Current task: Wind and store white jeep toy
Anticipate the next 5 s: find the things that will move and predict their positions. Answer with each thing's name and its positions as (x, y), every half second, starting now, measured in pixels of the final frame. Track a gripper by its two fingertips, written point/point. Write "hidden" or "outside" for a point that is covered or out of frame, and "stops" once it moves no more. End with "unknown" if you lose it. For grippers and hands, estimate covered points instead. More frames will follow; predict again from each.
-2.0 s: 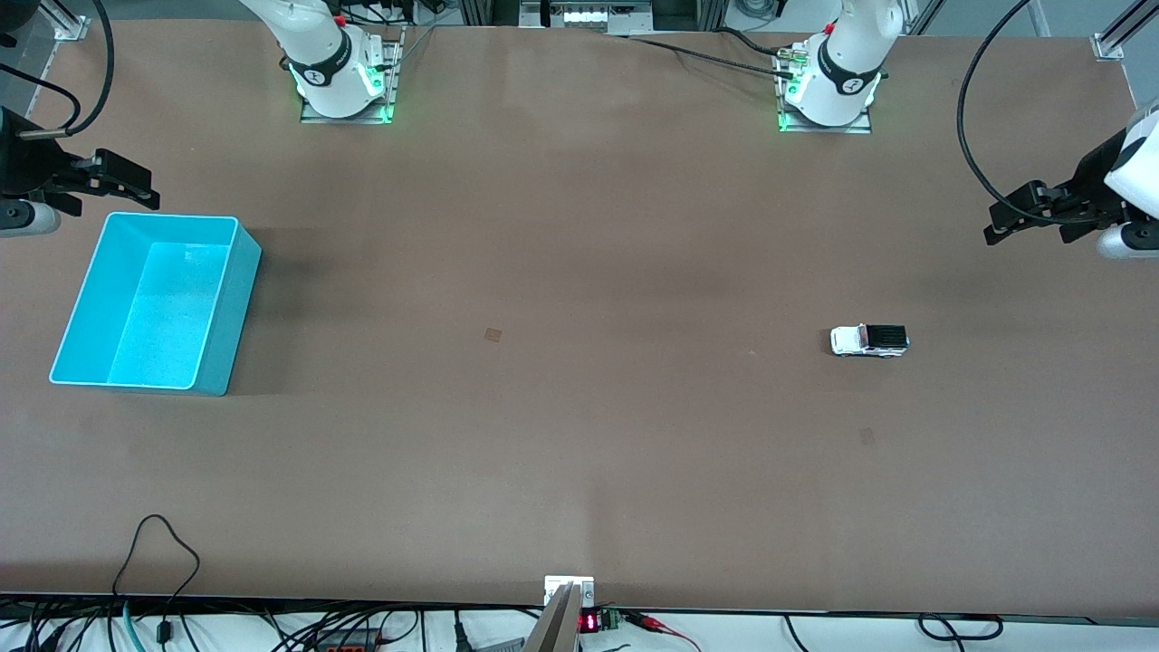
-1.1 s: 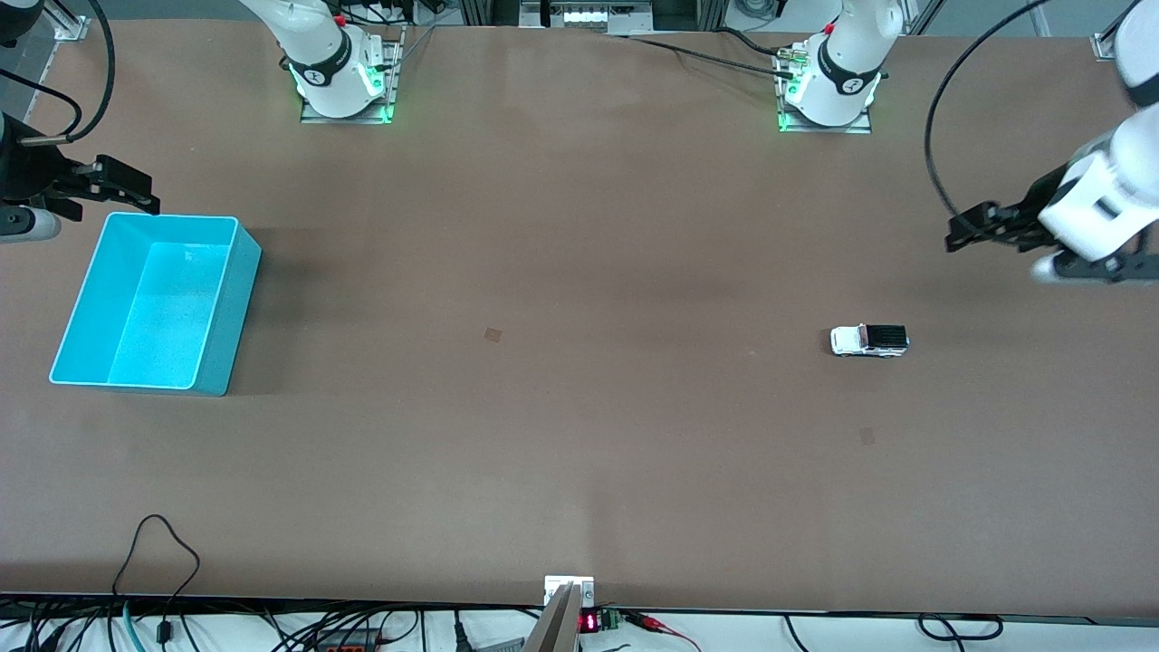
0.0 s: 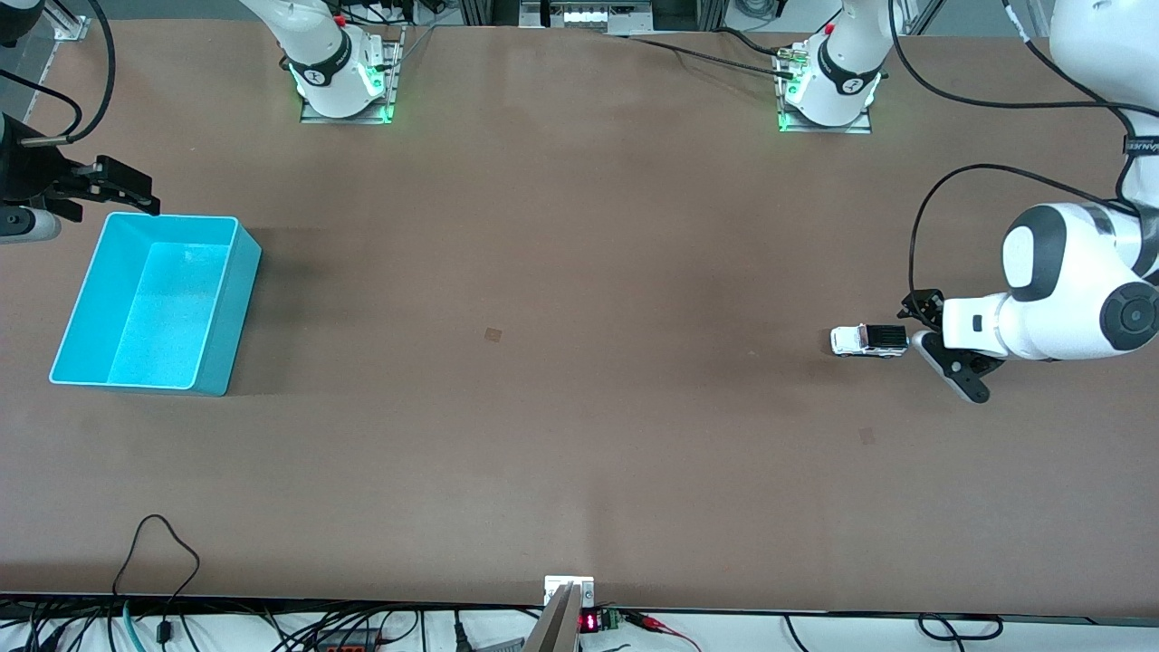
robot's left gripper: (904, 313)/(939, 351) (903, 315)/(919, 363) (892, 318)/(896, 365) (885, 315)/(890, 361) (891, 314)/(894, 360) (886, 311)/(887, 356) (880, 314)/(881, 355) (879, 318)/(880, 356) (879, 323)/(880, 356) stops

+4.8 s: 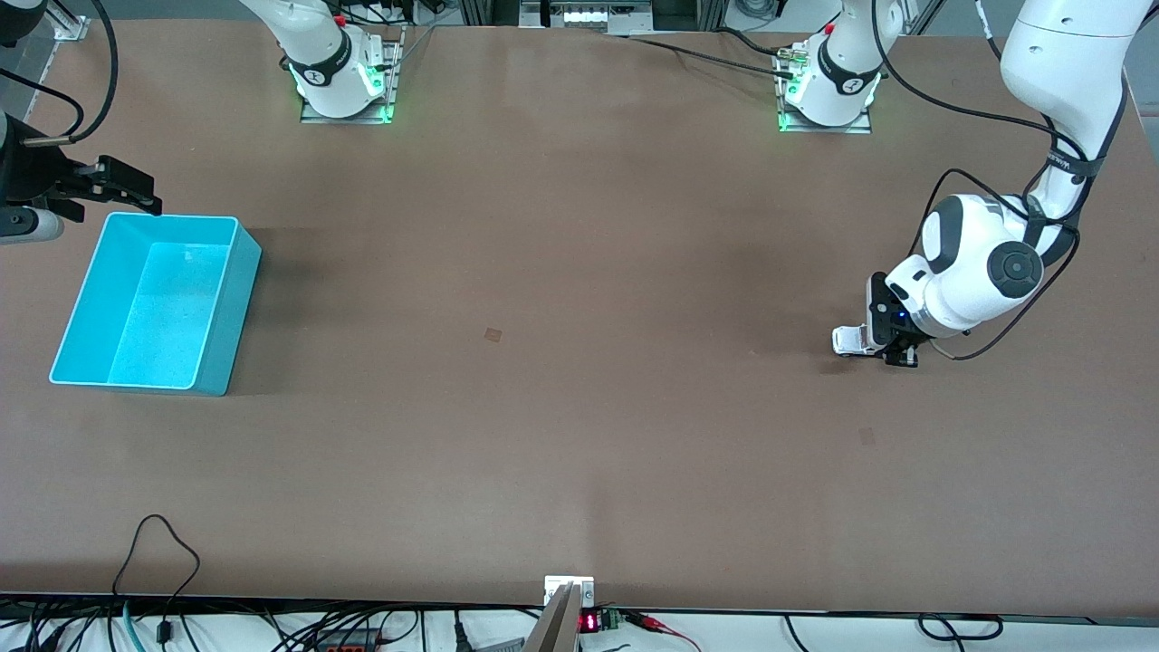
white toy jeep: (871, 340) (873, 340) (875, 340) (884, 340) (899, 340) (913, 339) (927, 339) (941, 339) (955, 339) (959, 338) (930, 336)
robot's left gripper: (880, 329)/(881, 353) (881, 328)/(884, 353) (882, 328)/(885, 353) (892, 328)/(895, 352) (908, 326)/(912, 351) (921, 326)/(924, 350) (935, 326)/(937, 350) (944, 326)/(946, 350) (965, 327)/(967, 351) (971, 327)/(973, 351) (955, 309)/(952, 354)

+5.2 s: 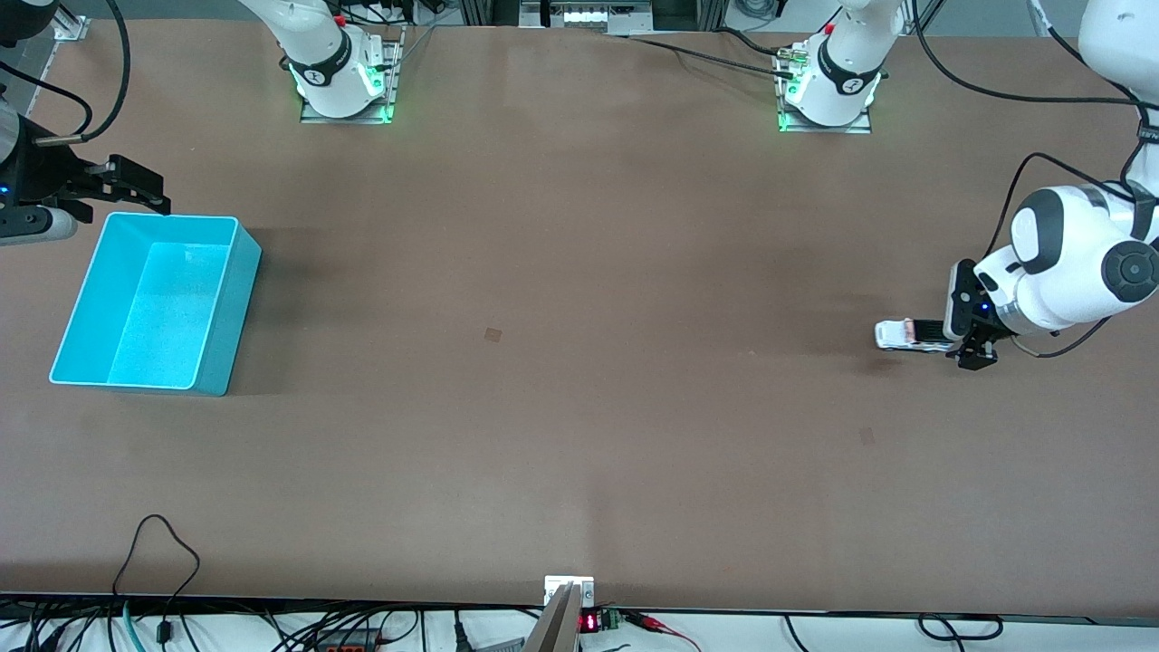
white toy jeep: (915, 335) (838, 331) (746, 328) (651, 323) (559, 317) (482, 313) (441, 312) (437, 312) stops
robot's left gripper: (956, 307)/(952, 353) (956, 305)/(950, 353) (937, 307)/(927, 355) (908, 306)/(898, 355) (896, 305)/(893, 355) (889, 307)/(904, 358) (901, 327)/(943, 372) (919, 347)/(979, 373) (962, 338)/(1030, 348) (1001, 319)/(1071, 320) (999, 294)/(1069, 291)
robot's right gripper: (96, 217)/(165, 208) (96, 217)/(165, 208) (96, 217)/(165, 208) (96, 217)/(165, 208) (96, 217)/(165, 208) (100, 220)/(168, 211) (120, 233)/(185, 225) (155, 251)/(214, 231) (208, 256)/(259, 224) (251, 268)/(286, 222) (337, 267)/(355, 218)

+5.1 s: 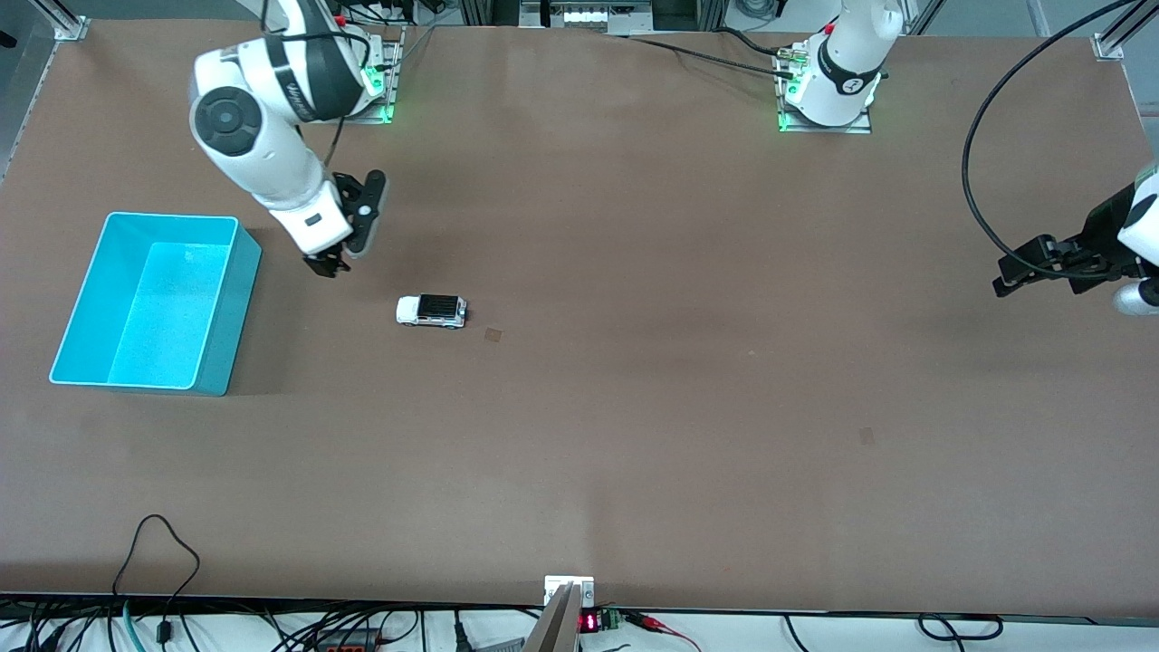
white toy jeep: (431, 312) (431, 312) (431, 312) (431, 312) (431, 312) (431, 311) (413, 312) (376, 320) (235, 312) (162, 303) (161, 306)
robot's left gripper: (1000, 289)/(1069, 286) (995, 275)/(1063, 273) (990, 272)/(1059, 270) stops
robot's right gripper: (348, 270)/(365, 222) (393, 300)/(401, 254) (424, 317)/(428, 273) (440, 327)/(443, 283) (442, 330)/(444, 286) (442, 328)/(443, 296) (441, 325)/(444, 302) (379, 338)/(390, 315) (224, 327)/(250, 309) (149, 312)/(178, 304) (153, 323)/(181, 319)

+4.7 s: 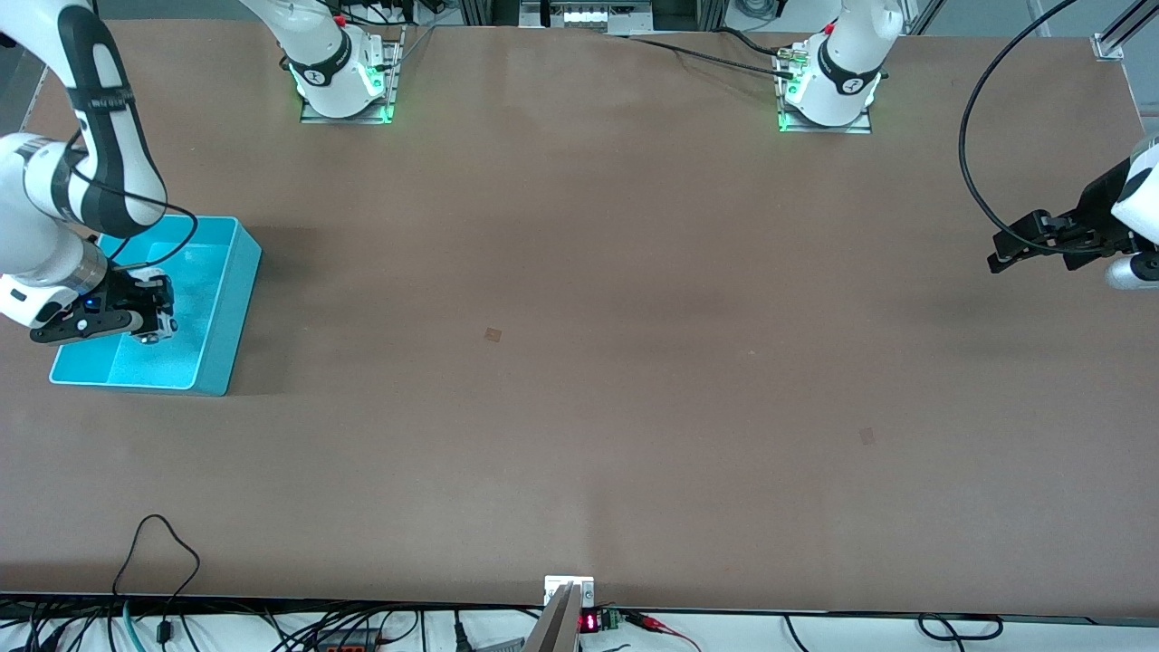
white toy jeep: (154, 308) (169, 304) (183, 299) (192, 292) stops
robot's right gripper: (147, 321)/(176, 316) (166, 317)/(192, 314) (181, 309)/(206, 307) (192, 301)/(216, 299) (192, 301)/(216, 299) (181, 302)/(219, 299) (155, 312)/(202, 308) (103, 316)/(155, 309) (73, 307)/(133, 290) (39, 246)/(117, 228) (86, 217)/(156, 203)

